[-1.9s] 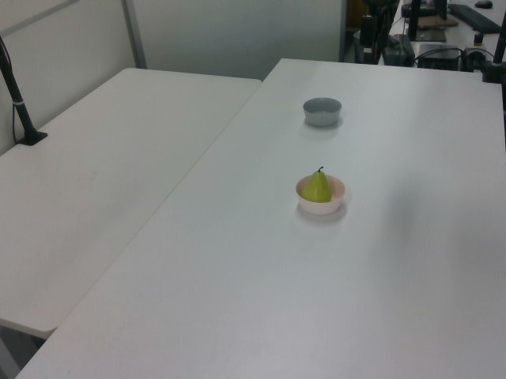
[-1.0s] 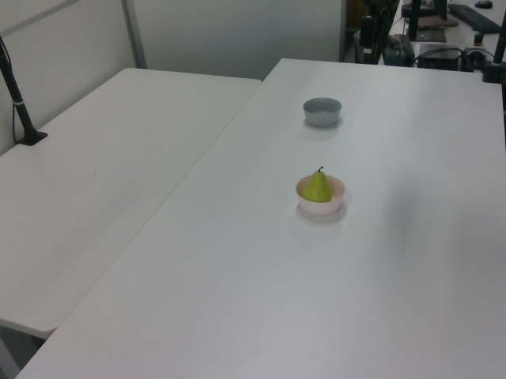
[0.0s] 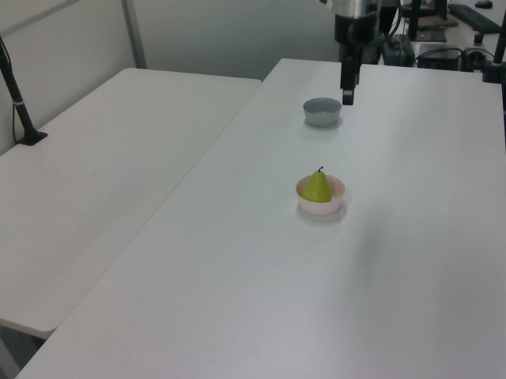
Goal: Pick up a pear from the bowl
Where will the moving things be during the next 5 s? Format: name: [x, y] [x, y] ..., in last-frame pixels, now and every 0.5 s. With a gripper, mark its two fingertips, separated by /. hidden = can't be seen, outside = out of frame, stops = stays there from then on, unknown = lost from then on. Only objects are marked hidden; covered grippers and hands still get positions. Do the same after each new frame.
gripper: [354, 84]/[348, 103] [335, 115]/[330, 135] [323, 148]/[318, 169] [323, 166]/[319, 188] [322, 172]/[319, 195] [323, 173]/[317, 195] [324, 175]/[312, 195] [325, 179]/[312, 197] [324, 180]/[312, 197] [324, 180]/[312, 197] [321, 176]/[309, 192]

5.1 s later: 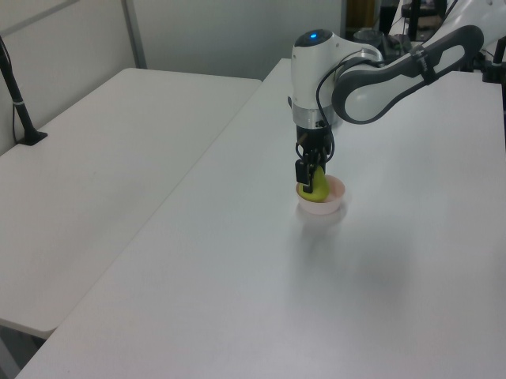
green pear: [314, 185] [316, 167] [322, 140] [330, 123] [343, 104] [344, 108] [338, 133] [334, 143] stops
gripper: [320, 175]/[308, 191] [321, 157]/[309, 173] [329, 129]/[317, 145] [335, 112]/[325, 126] [347, 92]/[343, 105] [346, 98]/[342, 112] [339, 126]/[335, 139] [336, 133]/[332, 147] [337, 130]/[332, 147] [335, 127]/[330, 145] [340, 96]/[332, 114]

